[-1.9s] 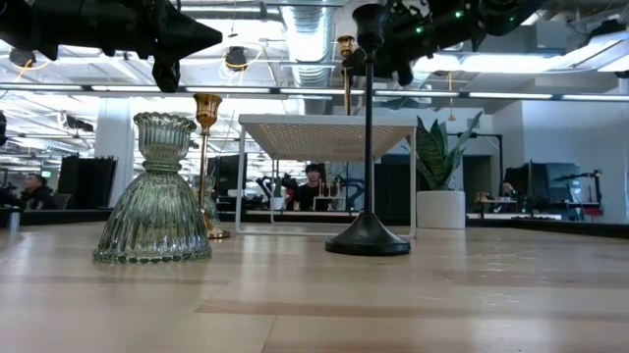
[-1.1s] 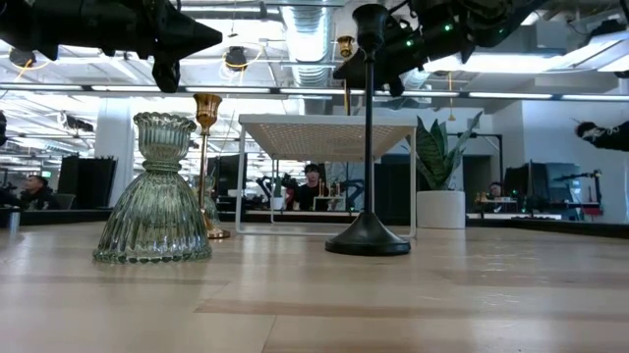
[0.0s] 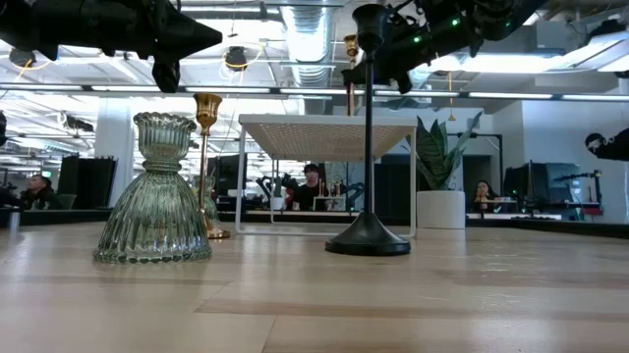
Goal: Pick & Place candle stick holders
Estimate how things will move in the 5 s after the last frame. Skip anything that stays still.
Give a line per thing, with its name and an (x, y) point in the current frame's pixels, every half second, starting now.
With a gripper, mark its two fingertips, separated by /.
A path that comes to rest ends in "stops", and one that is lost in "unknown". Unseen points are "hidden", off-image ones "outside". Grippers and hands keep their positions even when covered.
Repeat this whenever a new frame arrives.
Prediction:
robot's left gripper: (223, 42)/(223, 41) (223, 42)/(223, 41) (223, 42)/(223, 41) (223, 42)/(223, 41) (223, 42)/(223, 41) (221, 36)/(221, 36) (208, 15)/(208, 15) (178, 46)/(178, 46) (160, 122)/(161, 122) (181, 157)/(181, 157) (178, 180)/(178, 180)
robot's right gripper: (345, 80)/(346, 80) (349, 79)/(350, 80) (348, 78)/(350, 80) (351, 90)/(356, 95) (372, 75)/(381, 86) outside/(424, 18) outside outside outside stops

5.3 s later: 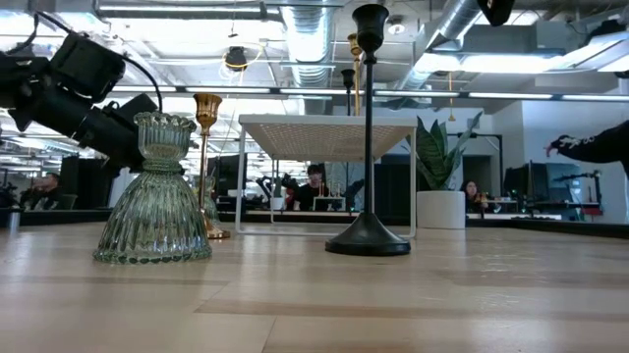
green ribbed glass candle holder: (203, 202) (203, 202) (203, 202) (203, 202) (203, 202) (205, 202) (206, 202) (208, 201) (205, 196) (206, 179) (214, 150)
robot's left gripper: (181, 175)/(181, 175) (185, 185)/(185, 185) (180, 192)/(182, 191) (191, 185)/(203, 180) (186, 202)/(208, 195) (200, 207)/(223, 200) (204, 206)/(222, 201) (208, 203)/(220, 200) (209, 193)/(218, 190) (208, 173)/(216, 169) (216, 145)/(223, 140)
robot's right gripper: outside outside outside outside outside outside (438, 1)/(438, 1) stops

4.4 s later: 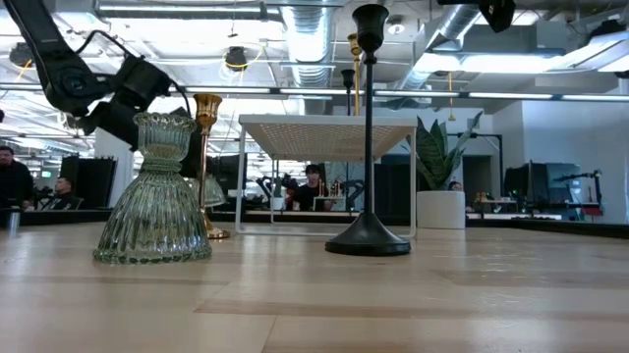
green ribbed glass candle holder: (205, 182) (213, 154) (228, 111) (258, 69) (309, 50) (343, 60) (355, 72) (363, 83) (367, 90) (365, 93) (362, 95)
robot's left gripper: (208, 176)/(216, 172) (217, 148)/(224, 143) (231, 104)/(237, 98) (261, 52)/(266, 42) (315, 29)/(322, 22) (351, 43)/(360, 36) (361, 62)/(370, 57) (365, 72)/(375, 67) (370, 83)/(380, 78) (369, 85)/(380, 80) (366, 88)/(378, 82)

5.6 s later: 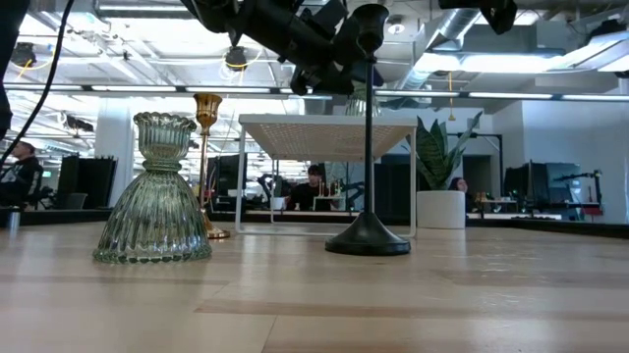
robot's left gripper: (361, 90)/(380, 82) (360, 83)/(385, 70) (340, 9)/outside outside outside outside outside stops
robot's right gripper: (440, 5)/(440, 5) (440, 5)/(440, 5) (440, 5)/(440, 5) (439, 2)/(439, 2) outside outside outside (435, 87)/(435, 87) (513, 99)/(513, 99) (531, 68)/(531, 68) (516, 71)/(516, 71)

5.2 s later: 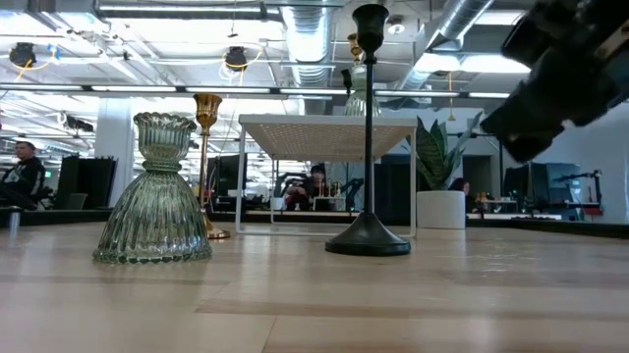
black candlestick holder: (369, 132) (369, 132) (369, 132) (368, 134) (363, 127) (359, 65) (338, 2) (319, 0) stops
robot's right gripper: (488, 122)/(488, 122) (454, 166)/(454, 166) (384, 175)/(380, 181) (357, 168)/(349, 185) (350, 172)/(349, 173) (347, 61)/(347, 61) outside outside outside outside outside

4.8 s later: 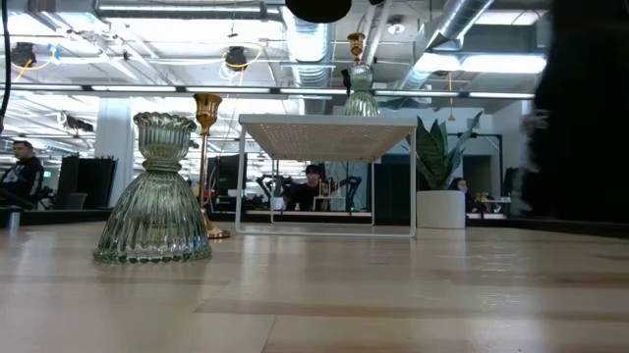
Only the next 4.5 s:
black candlestick holder: (318, 0) (319, 0) (312, 11) (304, 21) (294, 43) (294, 87) (306, 95) stops
robot's left gripper: outside outside outside outside (303, 17)/(303, 17) (300, 69)/(301, 69) (308, 83)/(309, 83) (308, 86)/(309, 86) stops

